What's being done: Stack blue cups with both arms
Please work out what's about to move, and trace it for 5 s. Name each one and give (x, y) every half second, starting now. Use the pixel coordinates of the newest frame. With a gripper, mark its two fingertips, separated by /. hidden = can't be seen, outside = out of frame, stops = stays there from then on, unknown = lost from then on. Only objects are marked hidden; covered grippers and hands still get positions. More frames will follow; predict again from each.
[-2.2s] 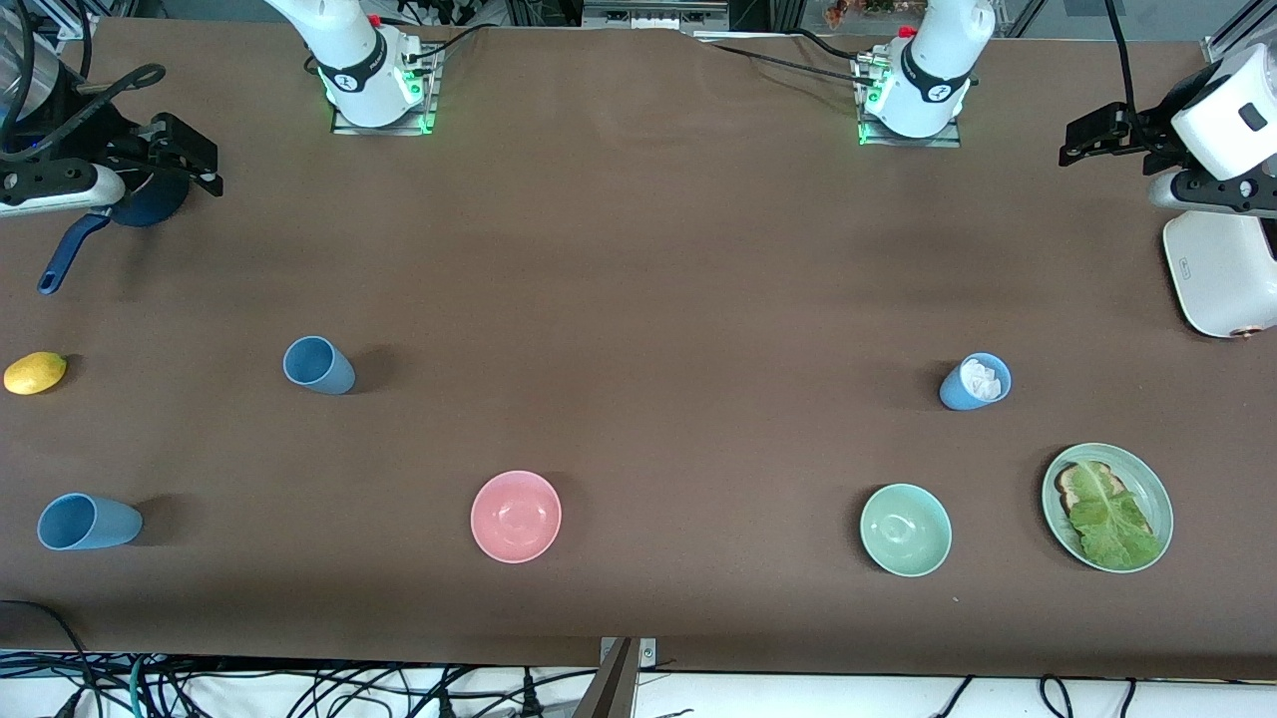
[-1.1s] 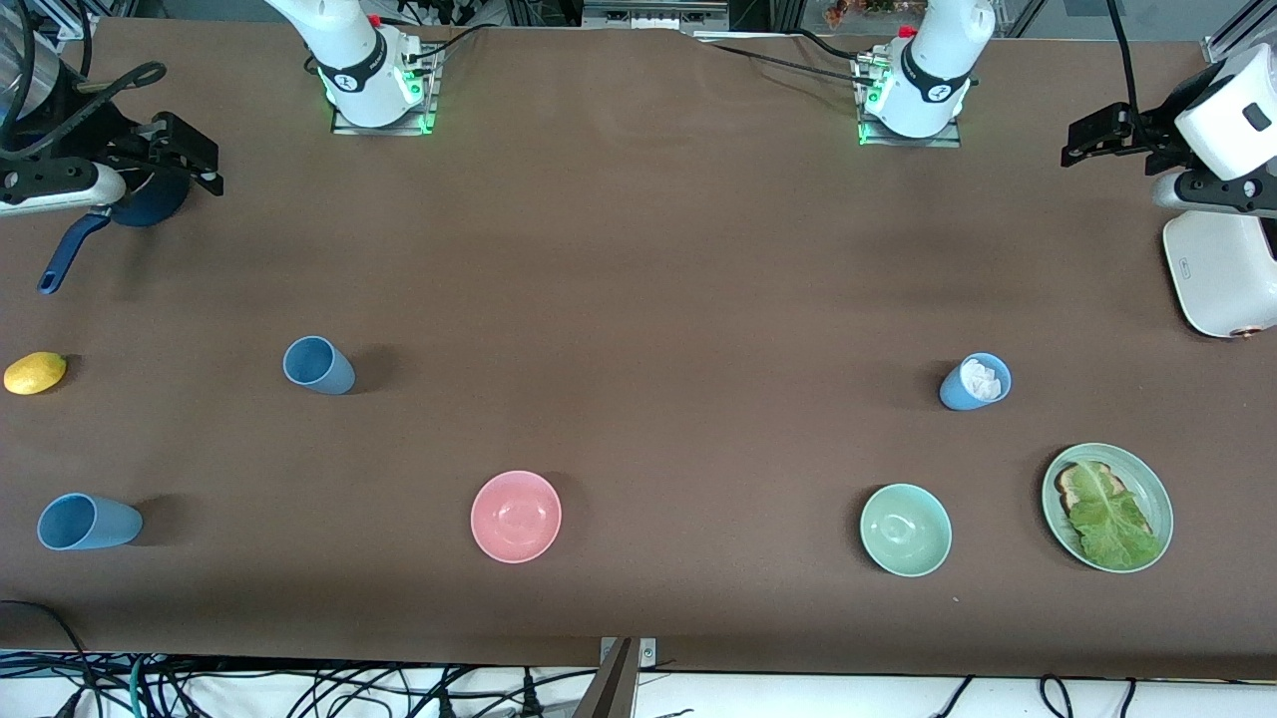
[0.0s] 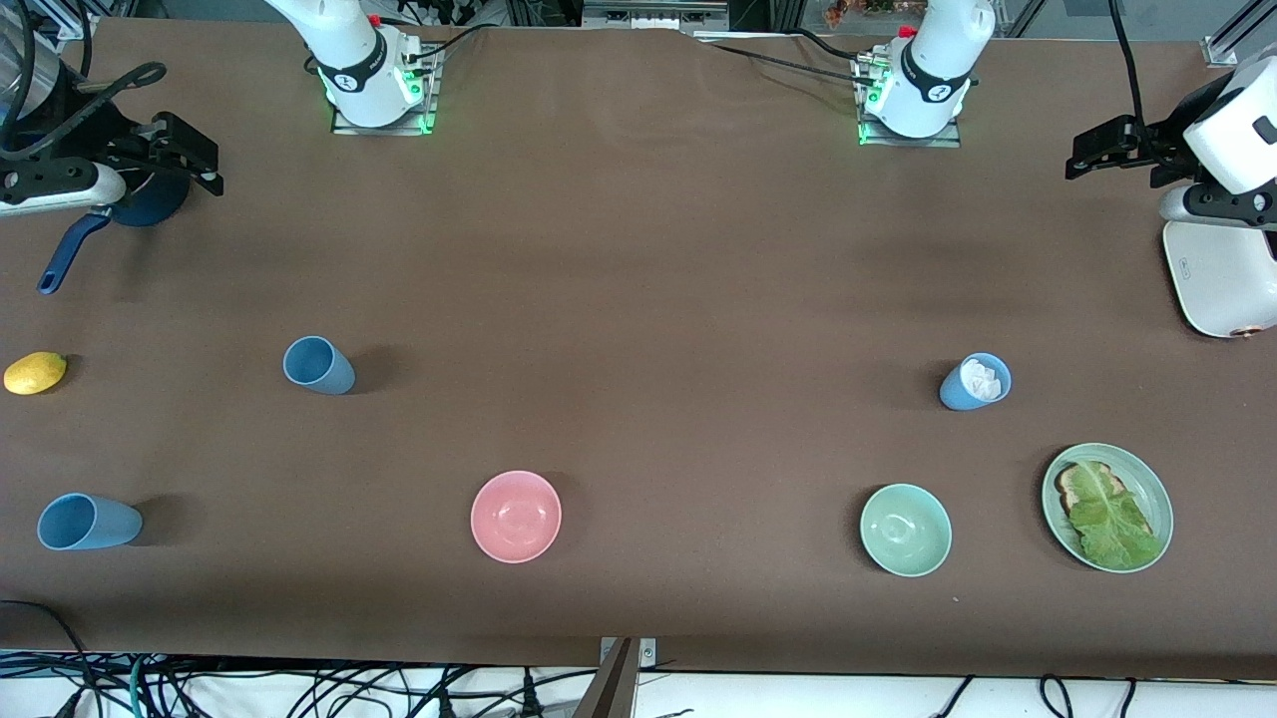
robot's left gripper: (1070, 170)/(1149, 178) (1070, 172)/(1148, 179) (1070, 174)/(1148, 182) (1085, 184)/(1164, 190) (1075, 202)/(1148, 207) (1158, 202)/(1226, 220) (1124, 245)/(1187, 260) (1069, 270)/(1128, 281) (1010, 307)/(1066, 317) (996, 328)/(1050, 336) (990, 345)/(1043, 352)

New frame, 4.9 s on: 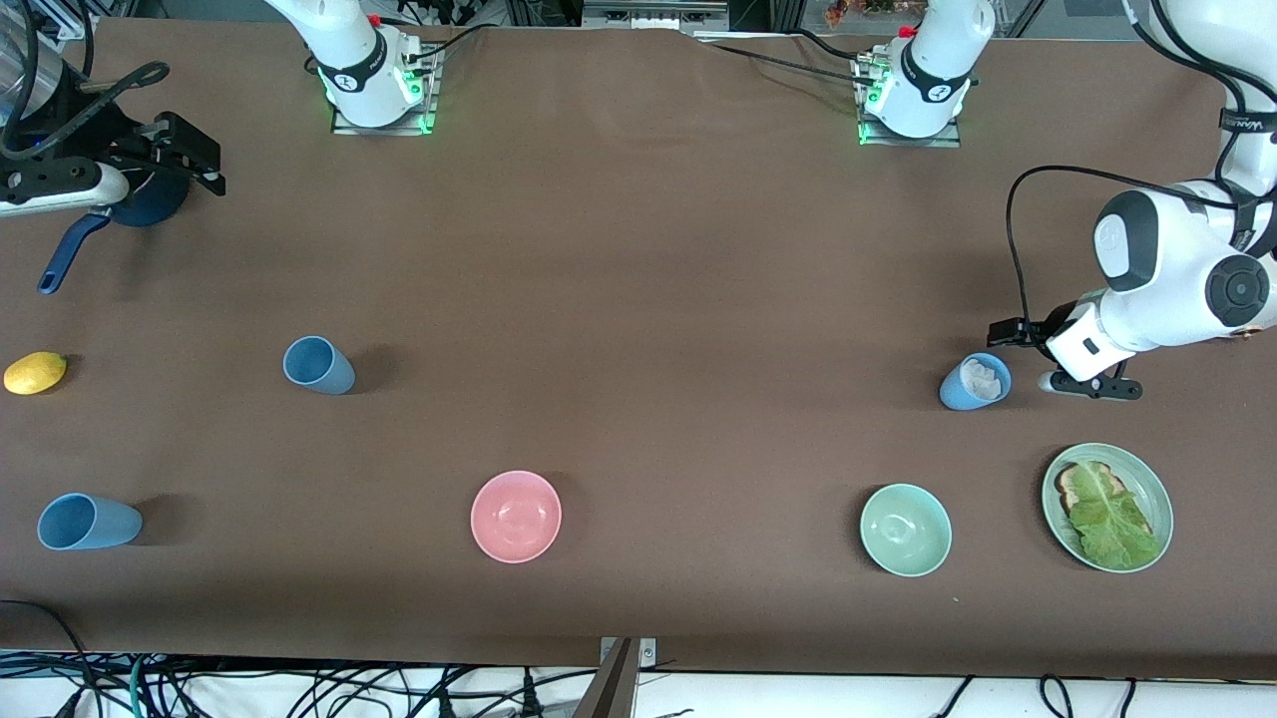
blue cup with white contents: (976, 383) (976, 383) (976, 384) (976, 385) (976, 385) (976, 385) (976, 385) (976, 385) (977, 384) (995, 370) (1012, 356)
robot's left gripper: (992, 342)/(1045, 349) (989, 348)/(1041, 355) (988, 352)/(1041, 358) (988, 353)/(1041, 359) (993, 349)/(1046, 355) (994, 351)/(1047, 357) (993, 360)/(1045, 366) (984, 368)/(1035, 373) (983, 374)/(1024, 378) (999, 378)/(1005, 379) (1015, 369)/(1019, 369)
robot's right gripper: (133, 199)/(218, 189) (133, 200)/(218, 189) (133, 200)/(218, 189) (134, 200)/(219, 189) (134, 200)/(218, 189) (134, 200)/(219, 190) (144, 215)/(227, 205) (170, 269)/(247, 257) (212, 305)/(282, 294) (227, 312)/(294, 301) (238, 317)/(303, 307)

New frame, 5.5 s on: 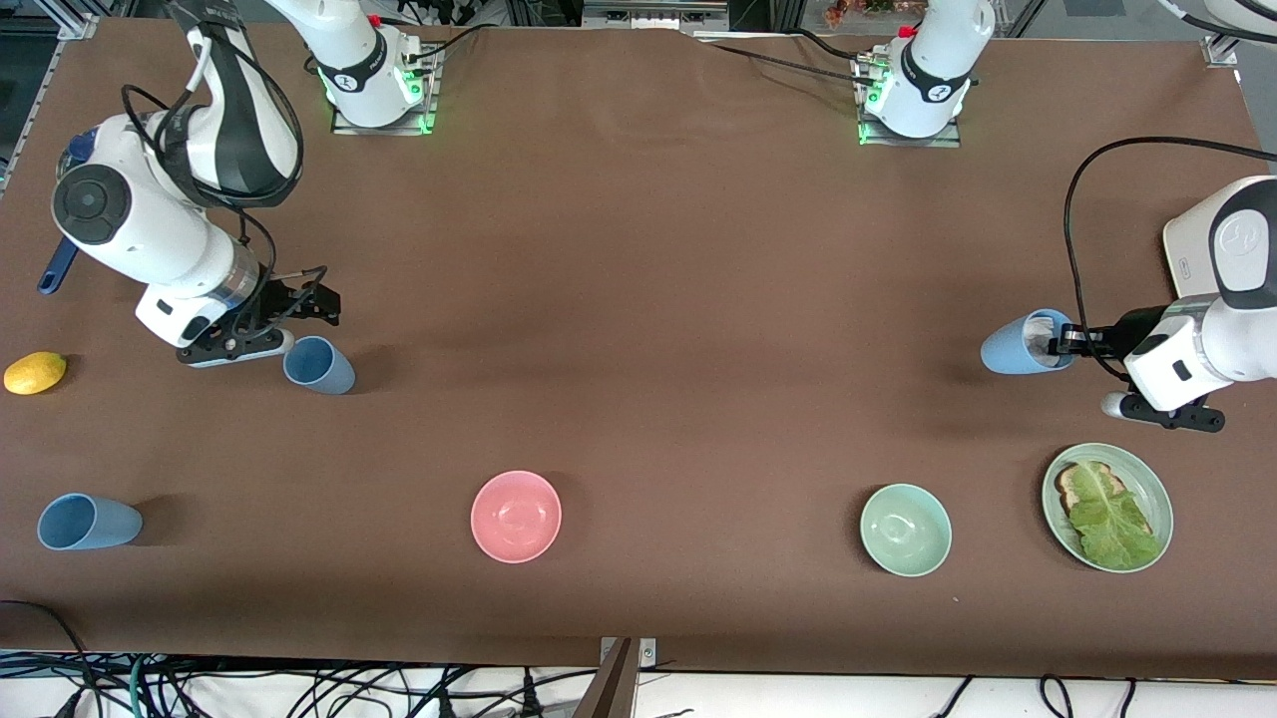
blue cup with white contents: (1028, 343) (941, 338) (827, 312) (711, 295) (664, 327) (655, 357) (651, 371) (651, 378) stops
empty blue cup: (319, 365) (319, 365) (319, 365) (319, 365) (320, 365) (321, 363) (310, 362) (292, 350) (298, 341) (318, 332) (300, 310)
robot's left gripper: (1053, 346)/(1057, 347) (970, 340)/(974, 341) (847, 305)/(851, 305) (727, 279)/(732, 278) (679, 321)/(683, 320) (674, 351)/(678, 350) (670, 361)/(673, 359) (666, 366)/(669, 364) (666, 377)/(678, 371) (650, 385)/(693, 363) (647, 388)/(695, 365)
robot's right gripper: (270, 330)/(330, 320) (291, 331)/(347, 323) (302, 344)/(356, 336) (303, 350)/(356, 342) (318, 354)/(356, 349) (335, 355)/(338, 354) (328, 357)/(331, 356) (303, 339)/(307, 338) (313, 331)/(317, 330) (334, 319)/(338, 318) (321, 299)/(325, 298)

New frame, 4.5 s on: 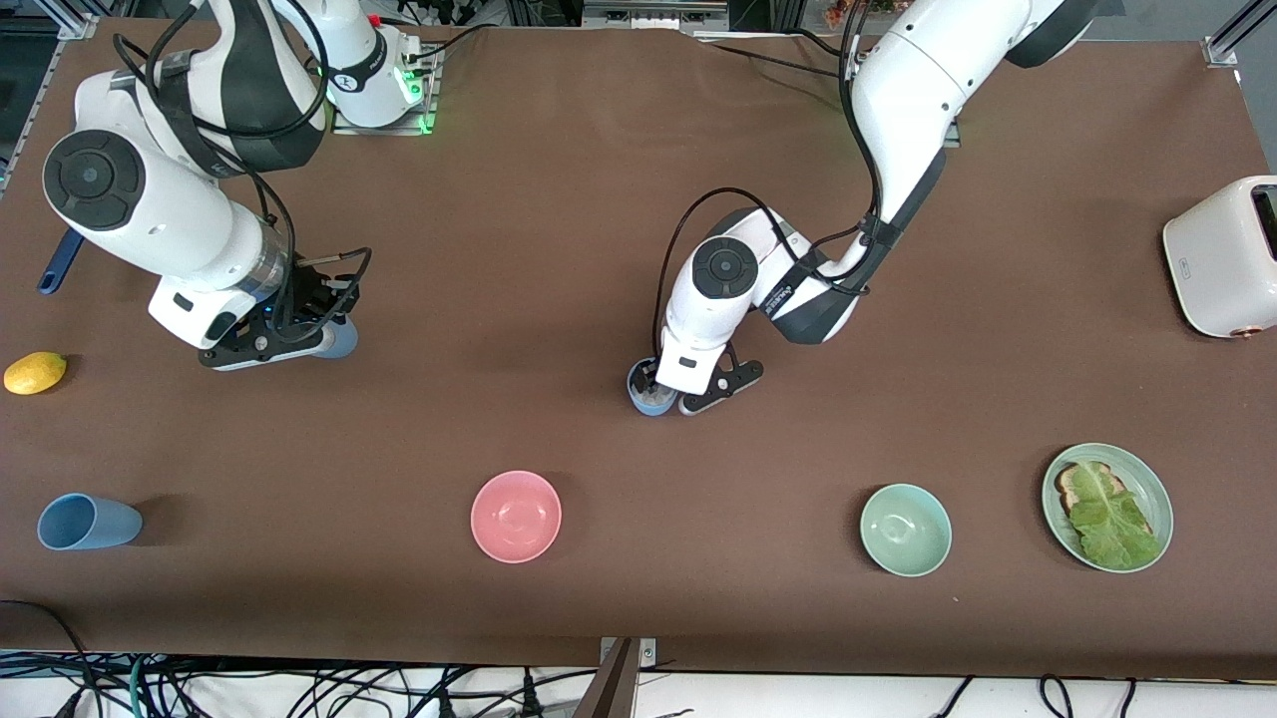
empty blue cup: (319, 331) (299, 309) hidden hidden hidden hidden (615, 325) (628, 347) (643, 374) (646, 384) (647, 386)
robot's left gripper: (650, 385)/(694, 363) (647, 388)/(695, 365) (664, 373)/(718, 352) (737, 337)/(801, 322) (853, 330)/(925, 330) (972, 331)/(1049, 323) (1069, 342)/(1144, 323) (1085, 323)/(1165, 316) (1061, 250)/(1142, 246) (1056, 226)/(1137, 223) (1056, 227)/(1137, 224)
robot's right gripper: (334, 318)/(338, 318) (319, 297)/(323, 296) (322, 276)/(326, 275) (401, 265)/(406, 264) (514, 276)/(518, 276) (596, 266)/(600, 266) (637, 304)/(640, 305) (654, 359)/(658, 360) (664, 364)/(668, 365) (665, 379)/(669, 380) (665, 381)/(668, 381)

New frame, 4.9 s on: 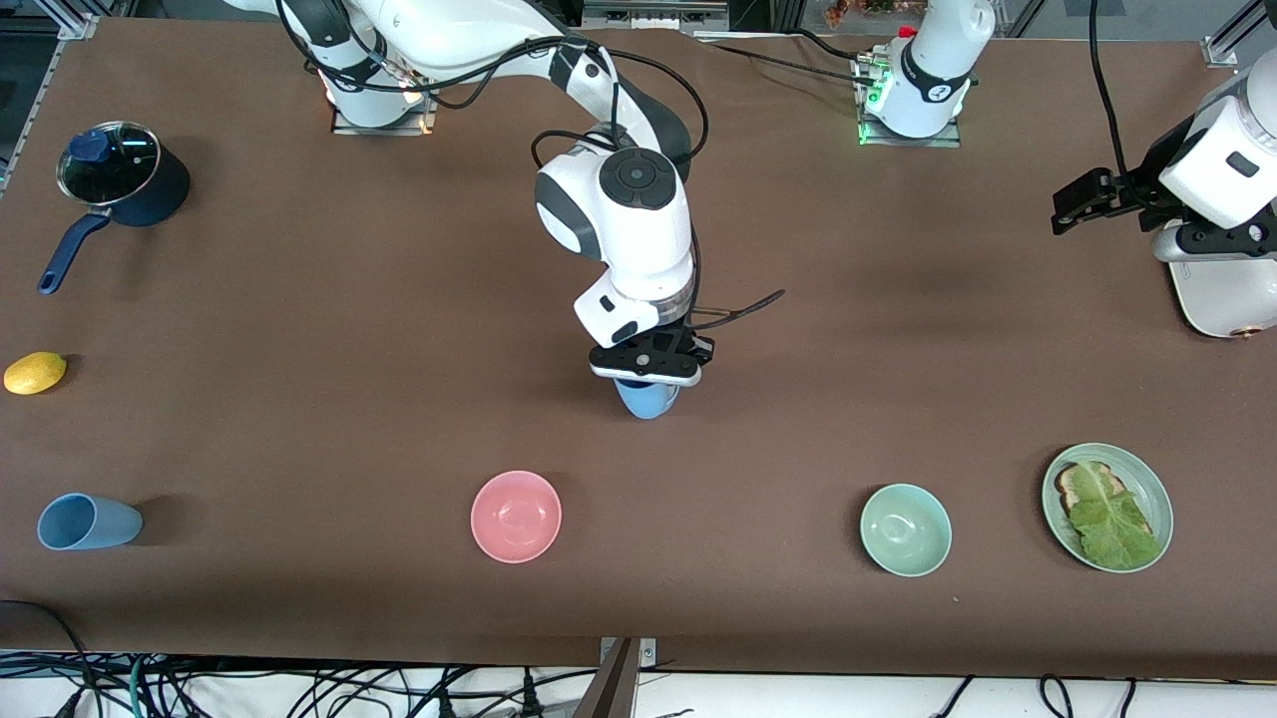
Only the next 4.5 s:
robot's right gripper: (664, 381)/(668, 382) (666, 379)/(669, 379) (663, 379)/(669, 379) (643, 368)/(682, 374) (559, 305)/(628, 315) (370, 267)/(449, 269) (235, 242)/(317, 239) (174, 231)/(255, 227) (143, 232)/(224, 231) (146, 232)/(227, 231)

